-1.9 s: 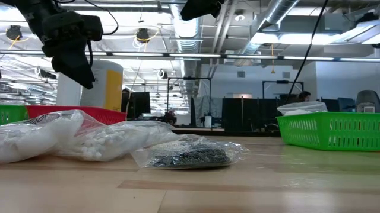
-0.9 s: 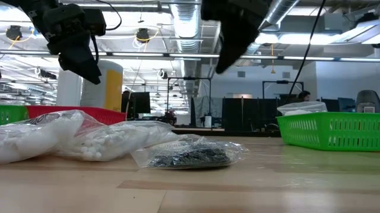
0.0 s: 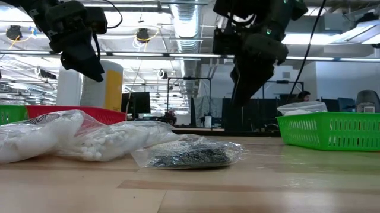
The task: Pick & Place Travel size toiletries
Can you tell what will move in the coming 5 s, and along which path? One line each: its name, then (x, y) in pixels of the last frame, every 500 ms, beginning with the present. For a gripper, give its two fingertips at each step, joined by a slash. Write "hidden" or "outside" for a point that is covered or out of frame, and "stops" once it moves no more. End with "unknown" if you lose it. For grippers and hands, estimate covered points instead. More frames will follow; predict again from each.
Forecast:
robot's left gripper: (103, 80)/(103, 74) (104, 79)/(105, 72) (106, 77)/(107, 70) (107, 77)/(107, 70) (118, 74)/(117, 66) (139, 97)/(140, 91) (153, 122)/(156, 119) (158, 120)/(161, 116) (168, 111)/(170, 108) (172, 125)/(175, 124) (179, 142)/(182, 141)
robot's right gripper: (234, 109)/(232, 110) (233, 131)/(230, 130) (236, 149)/(232, 145) (231, 148)/(231, 146) (231, 150)/(230, 149) (227, 149)/(226, 148) (225, 149)/(224, 147) (223, 148)/(223, 147) stops

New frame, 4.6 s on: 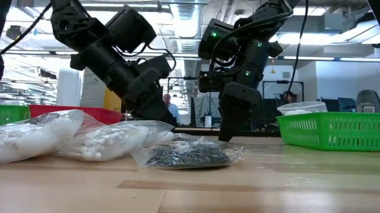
clear bag with black round item: (191, 141) (194, 141) (197, 140) (199, 138) (198, 135) (196, 131) (196, 114) (196, 95) (196, 76) (195, 59) (187, 53)
robot's left gripper: (174, 129)/(177, 128) (179, 142)/(182, 141) (178, 142)/(179, 142) (177, 143)/(178, 143) (178, 142)/(178, 142) (179, 122)/(179, 122) (167, 96)/(169, 95) (171, 78)/(172, 75) (181, 59)/(181, 51) (183, 51)/(182, 34) (183, 50)/(182, 34)
robot's right gripper: (222, 148)/(221, 146) (222, 147)/(221, 146) (225, 146)/(223, 144) (225, 148)/(224, 147) (228, 145)/(228, 145) (226, 132)/(226, 132) (227, 106)/(227, 106) (226, 78)/(226, 78) (228, 62)/(228, 62) (219, 48)/(219, 48) (212, 43)/(212, 43)

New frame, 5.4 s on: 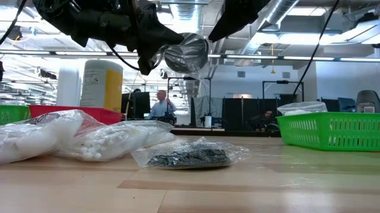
clear bag with black round item: (186, 53) (186, 54) (180, 53) (158, 55) (129, 59) (101, 62) (72, 58) (43, 72) (33, 79) (31, 85) (30, 90)
robot's left gripper: (183, 44)/(183, 41) (183, 43)/(183, 42) (181, 46)/(181, 44) (162, 52)/(163, 50) (132, 49)/(132, 48) (106, 55)/(107, 53) (81, 51)/(82, 50) (60, 64)/(61, 63) (46, 72)/(47, 71) (43, 78)/(45, 77) (43, 84)/(46, 84)
robot's right gripper: (208, 42)/(208, 42) (208, 42)/(208, 42) (210, 44)/(210, 44) (211, 45)/(211, 46) (216, 48)/(215, 51) (216, 52)/(215, 54) (219, 54)/(217, 56) stops

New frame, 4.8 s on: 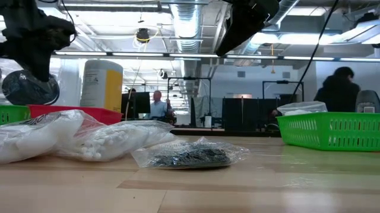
clear bag with black round item: (30, 89) (30, 91) (33, 93) (26, 104) (21, 112) (21, 112) (21, 112) (21, 112) (21, 112) (21, 112) hidden
robot's left gripper: (44, 82)/(46, 81) (43, 85)/(46, 84) (39, 86)/(48, 83) (37, 86)/(45, 83) (62, 78)/(66, 73) (84, 66)/(81, 55) (65, 86)/(55, 73) (55, 113)/(47, 104) (61, 117)/(54, 110) (57, 130)/(49, 124) (55, 143)/(50, 141)

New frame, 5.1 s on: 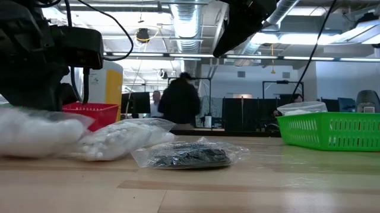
white cotton Vanity Pack bag: (34, 132) (38, 127) (80, 102) (131, 73) (164, 53) (172, 46) (178, 41) (188, 46) (198, 54) (216, 60) (261, 63)
robot's left gripper: (54, 142)/(52, 141) (60, 115)/(60, 115) (85, 63)/(85, 63) (135, 50)/(135, 50) (160, 41)/(160, 41) (163, 36)/(163, 36) (172, 25)/(172, 25) (172, 26)/(173, 26) (170, 24)/(173, 23) (167, 17)/(169, 14) (160, 35)/(163, 32)
robot's right gripper: (215, 55)/(214, 57) (214, 54)/(213, 56) (210, 49)/(209, 52) (202, 38)/(201, 43) (191, 27)/(192, 34) (182, 22)/(184, 29) (180, 21)/(182, 27) (181, 24)/(181, 24) (189, 30)/(189, 30) (209, 46)/(209, 46) (253, 43)/(253, 43)

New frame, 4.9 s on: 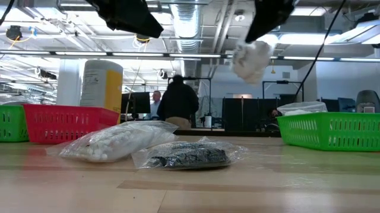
white cotton Vanity Pack bag: (251, 60) (300, 73) (316, 74) (331, 75) (334, 80) (322, 95) (319, 105) (314, 110) (310, 115) stops
robot's right gripper: (245, 43)/(245, 43) (290, 57)/(290, 57) (309, 62)/(309, 62) (320, 65)/(320, 65) (321, 68)/(321, 68) (310, 80)/(310, 80) (305, 92)/(305, 92) (301, 94)/(301, 94) (302, 106)/(300, 106) (300, 101)/(296, 103) (288, 92)/(284, 96)

